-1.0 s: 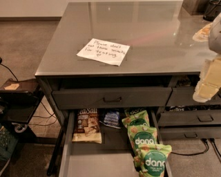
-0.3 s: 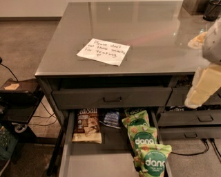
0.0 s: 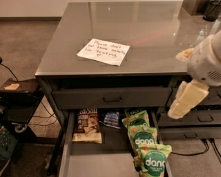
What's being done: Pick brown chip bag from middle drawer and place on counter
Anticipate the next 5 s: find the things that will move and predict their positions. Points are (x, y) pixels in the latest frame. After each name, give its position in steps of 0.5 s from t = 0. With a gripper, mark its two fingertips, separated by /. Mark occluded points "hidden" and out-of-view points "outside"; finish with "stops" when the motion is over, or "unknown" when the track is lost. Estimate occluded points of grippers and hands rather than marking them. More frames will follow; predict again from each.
robot gripper: (177, 57)/(173, 116) (155, 72)/(146, 126) (148, 74)/(137, 125) (146, 77)/(135, 128) (138, 85)/(127, 132) (127, 94)/(116, 135) (116, 103)/(105, 138) (114, 106)/(103, 142) (109, 112)/(99, 147) (106, 115)/(94, 147) (103, 115)/(92, 145)

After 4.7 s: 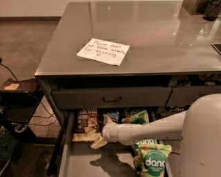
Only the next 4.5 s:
brown chip bag: (87, 124) (87, 124) (87, 124) (87, 124) (87, 124) (87, 124) (87, 125) (87, 126) (89, 130) (92, 136)
robot gripper: (104, 115)/(93, 147) (103, 115)/(91, 144) (101, 114)/(89, 140) (99, 113)/(87, 137) (97, 113)/(86, 136) (95, 114)/(86, 135) (93, 117)/(88, 132) (93, 120)/(89, 130) (93, 124)/(91, 132) (94, 129)/(92, 136)

